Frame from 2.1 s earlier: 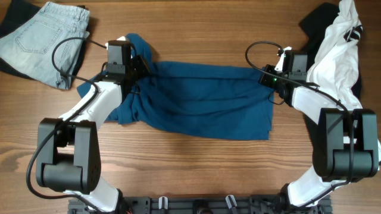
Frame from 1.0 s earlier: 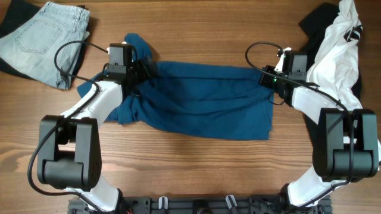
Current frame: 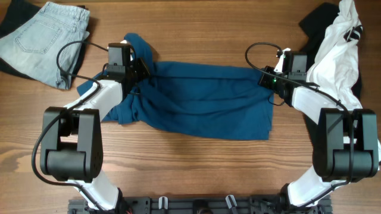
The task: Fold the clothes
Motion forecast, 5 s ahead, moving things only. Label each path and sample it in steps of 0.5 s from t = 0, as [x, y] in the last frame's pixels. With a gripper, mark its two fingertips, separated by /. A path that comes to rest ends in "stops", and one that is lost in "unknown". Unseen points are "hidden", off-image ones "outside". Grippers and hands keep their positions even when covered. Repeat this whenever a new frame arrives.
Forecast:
blue shirt: [182, 96] [182, 97] [181, 98] [180, 101] [179, 104] [180, 106] stops
robot's left gripper: [144, 67]/[144, 67] [143, 63]/[143, 63] [139, 63]/[139, 63] [130, 69]/[130, 69] [125, 86]/[126, 86] [129, 109]/[129, 109] [135, 114]/[135, 114] [123, 110]/[151, 102] [143, 109]/[170, 105] [144, 107]/[171, 103] [146, 106]/[173, 103]
robot's right gripper: [263, 75]/[264, 75] [265, 72]/[265, 72] [271, 70]/[271, 70] [271, 76]/[271, 76] [262, 86]/[262, 86] [255, 110]/[255, 110] [253, 112]/[257, 114] [246, 100]/[266, 115] [247, 95]/[261, 111] [260, 100]/[274, 118] [272, 87]/[280, 106]

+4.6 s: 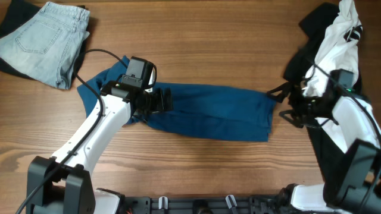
robot's left gripper: [144, 107]/[171, 103] [147, 106]/[174, 102] [149, 106]/[176, 102] [150, 106]/[177, 102] stops
robot's right gripper: [267, 94]/[279, 112] [272, 88]/[279, 107] [273, 92]/[278, 113] [272, 87]/[274, 107] [249, 92]/[251, 100] [255, 97]/[255, 98] [256, 103]/[256, 103] [262, 100]/[262, 101] [257, 98]/[268, 107] [266, 109]/[284, 129] [265, 113]/[285, 129]

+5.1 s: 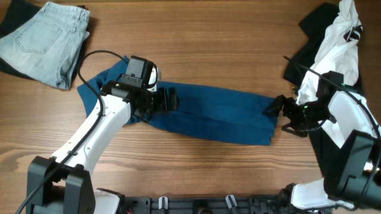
robot's right gripper: [263, 113]/[281, 128] [266, 124]/[286, 140] [272, 114]/[293, 129] [253, 105]/[271, 114] [255, 108]/[274, 119] [262, 108]/[280, 119] [261, 110]/[283, 119] [256, 103]/[278, 110] [246, 107]/[268, 111] [258, 111]/[259, 112] [261, 116]/[262, 116]

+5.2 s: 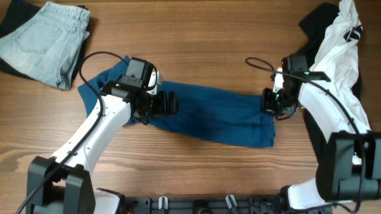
blue shirt: [178, 108] [175, 106] [172, 104] [169, 103] [166, 102] [163, 102] [163, 102] [163, 102] [163, 102] [161, 101] [160, 101]
robot's left gripper: [152, 110]/[178, 108] [153, 109]/[179, 106] [155, 105]/[180, 103] [147, 86]/[171, 79] [100, 96]/[118, 78] [104, 98]/[121, 80] stops
robot's right gripper: [264, 109]/[265, 109] [262, 102]/[263, 103] [238, 92]/[238, 92] [223, 99]/[224, 99] [215, 89]/[216, 89] [207, 90]/[207, 90] [205, 97]/[206, 96] [206, 92]/[207, 92] [211, 91]/[212, 91] [205, 92]/[205, 92] [199, 94]/[199, 94]

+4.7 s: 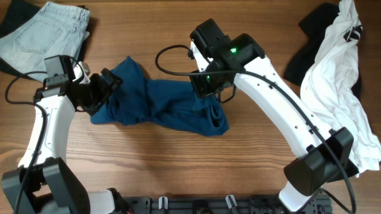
blue shirt: [160, 101] [160, 102] [170, 103] [190, 101] [211, 101] [211, 102] [199, 102] [197, 102] stops
robot's left gripper: [105, 101]/[122, 82] [105, 100]/[123, 82] [106, 101]/[123, 83] [106, 103]/[123, 84] [106, 104]/[124, 85] [106, 104]/[124, 85] [106, 104]/[124, 85] [107, 106]/[124, 87] [107, 106]/[124, 87] [107, 105]/[124, 88] [118, 118]/[134, 102]
robot's right gripper: [200, 90]/[201, 90] [201, 98]/[202, 98] [238, 94]/[238, 94] [278, 91]/[279, 91] [303, 92]/[303, 92] [294, 91]/[295, 91] [266, 91]/[266, 91] [235, 90]/[254, 93] [232, 86]/[244, 88] [244, 96]/[245, 97] [241, 106]/[241, 106]

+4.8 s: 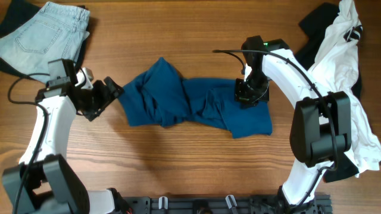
blue shirt: [195, 103] [195, 103] [195, 103] [195, 102] [197, 101] [203, 101] [206, 102] [198, 103] [195, 104] [194, 104] [193, 108]
robot's left gripper: [105, 107]/[123, 91] [135, 113]/[147, 98] [142, 119]/[151, 105] [140, 115]/[150, 98] [127, 106]/[139, 96] [158, 105]/[167, 103] [155, 108]/[155, 108] [143, 114]/[143, 114] [143, 114]/[143, 114] [140, 112]/[140, 111] [135, 117]/[136, 116]
robot's right gripper: [241, 107]/[242, 107] [240, 106]/[241, 106] [240, 106]/[241, 106] [240, 106]/[241, 107] [241, 108]/[242, 108] [242, 110]/[242, 110] [242, 110]/[242, 110] [238, 107]/[238, 107] [229, 113]/[229, 113] stops

